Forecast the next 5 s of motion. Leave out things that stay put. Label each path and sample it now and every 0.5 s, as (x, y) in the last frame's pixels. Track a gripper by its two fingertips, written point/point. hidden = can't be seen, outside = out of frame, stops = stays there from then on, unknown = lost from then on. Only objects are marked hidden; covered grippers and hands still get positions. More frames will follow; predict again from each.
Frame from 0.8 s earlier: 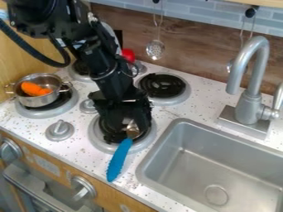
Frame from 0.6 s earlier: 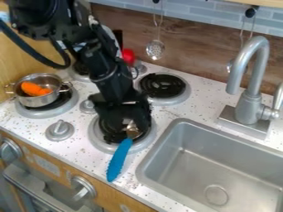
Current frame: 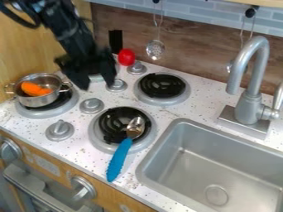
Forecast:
small steel pot: (38, 90) (38, 90) (38, 90) (38, 90) (38, 90) (38, 90) (38, 90) (39, 89) (43, 88) (47, 85) (47, 85)
orange toy carrot: (35, 89) (35, 89) (35, 89) (35, 89) (35, 89) (35, 89) (35, 89) (36, 89) (39, 87) (44, 85) (44, 85)
black robot gripper: (84, 90)/(111, 86) (40, 53)/(68, 47) (29, 66)/(56, 58) (17, 78)/(44, 69) (6, 90)/(31, 80) (7, 86)/(32, 76) (11, 87)/(36, 77) (14, 94)/(39, 83) (18, 96)/(42, 85) (23, 90)/(47, 80) (26, 80)/(50, 69)

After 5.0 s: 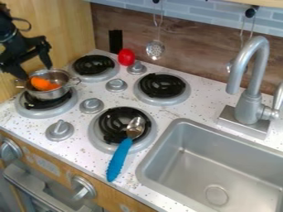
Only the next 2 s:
black robot gripper: (26, 80)/(50, 69) (34, 83)/(58, 72) (34, 88)/(57, 77) (33, 90)/(55, 84) (32, 92)/(51, 86)

